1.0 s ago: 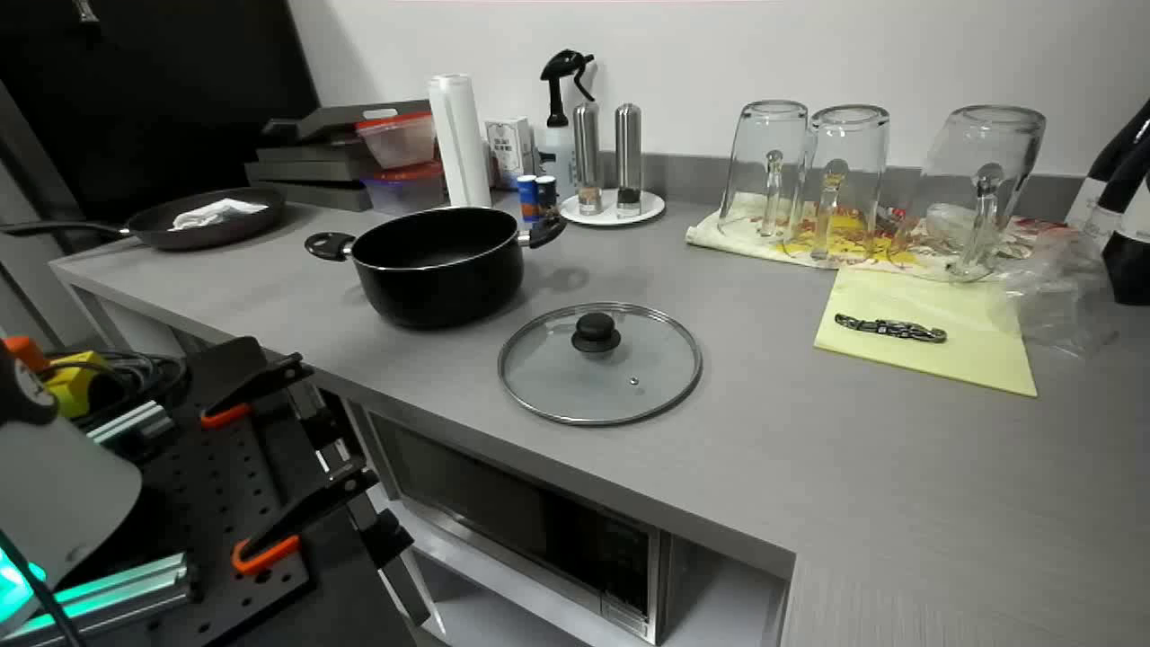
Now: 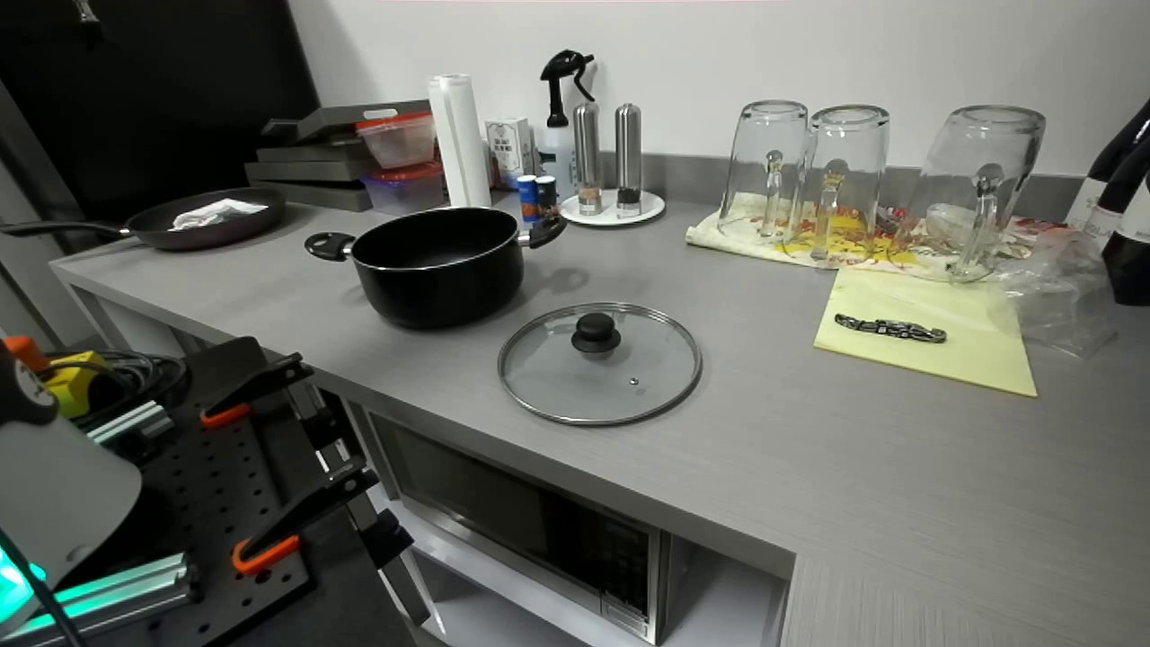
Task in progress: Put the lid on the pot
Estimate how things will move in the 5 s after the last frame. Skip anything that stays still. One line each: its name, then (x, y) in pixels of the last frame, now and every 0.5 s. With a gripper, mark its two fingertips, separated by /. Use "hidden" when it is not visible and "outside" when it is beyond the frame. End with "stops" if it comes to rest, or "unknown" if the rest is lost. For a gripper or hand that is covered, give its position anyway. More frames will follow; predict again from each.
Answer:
glass lid with black knob: (600, 361) (600, 361) (600, 361) (600, 361) (600, 361) (600, 361) (600, 361) (600, 361) (600, 361) (609, 330) (620, 288)
gripper: outside (367, 14)/(326, 27) (491, 126)/(441, 122) (559, 212)/(509, 198) (587, 270)/(540, 249) (609, 311)/(564, 286) (626, 329)/(582, 301) (624, 336)/(581, 308) (623, 343)/(581, 314) (610, 341)/(588, 325) (622, 326)/(599, 311)

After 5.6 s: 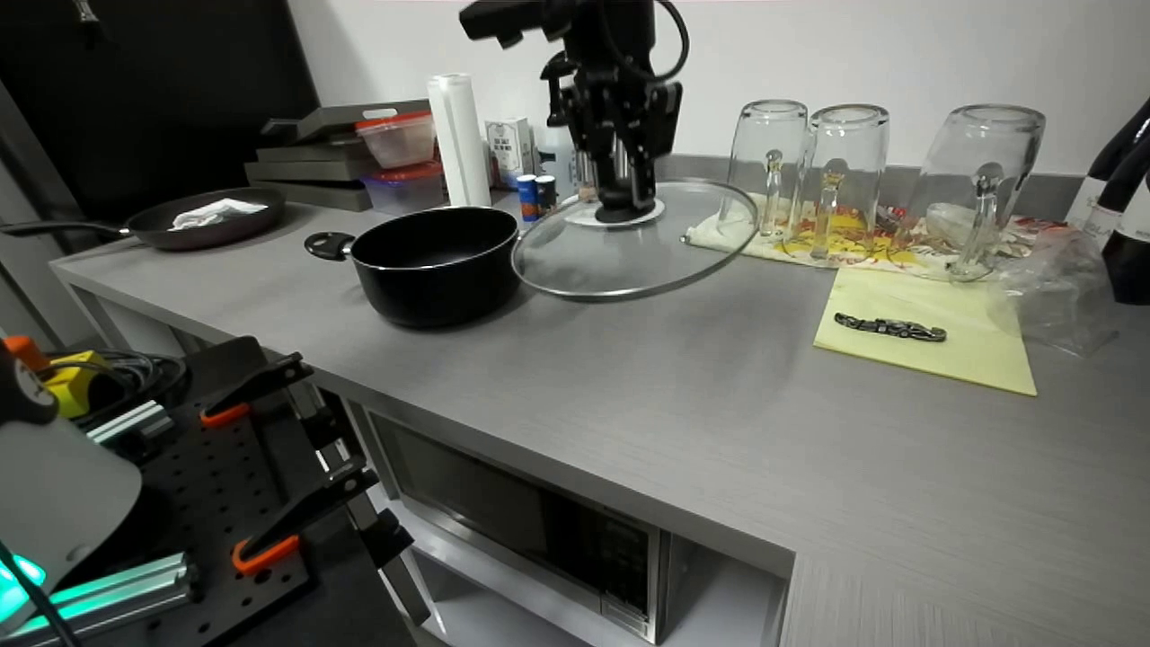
glass lid with black knob: (634, 237) (566, 199) (497, 162) (442, 149) (418, 185) (426, 207) (435, 223) (436, 226) (438, 229) (434, 233) (425, 238)
gripper: (643, 203)/(611, 197) (566, 84)/(531, 89) (490, 83)/(458, 89) (450, 117)/(418, 122) (431, 155)/(399, 159) (441, 177)/(411, 181) (451, 196)/(421, 199) (456, 203)/(426, 205) (456, 204)/(427, 206) (447, 208)/(417, 210) (439, 213)/(407, 215)

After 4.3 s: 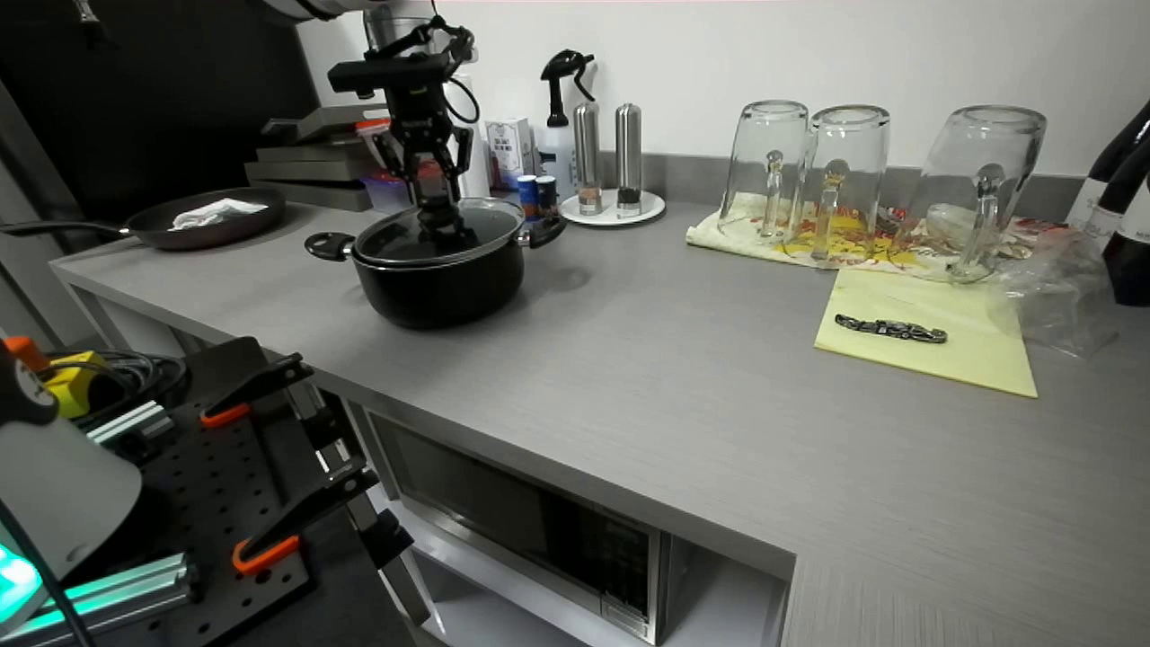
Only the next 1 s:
gripper: (454, 205)/(424, 207) (441, 212)/(411, 214) (445, 206)/(398, 210)

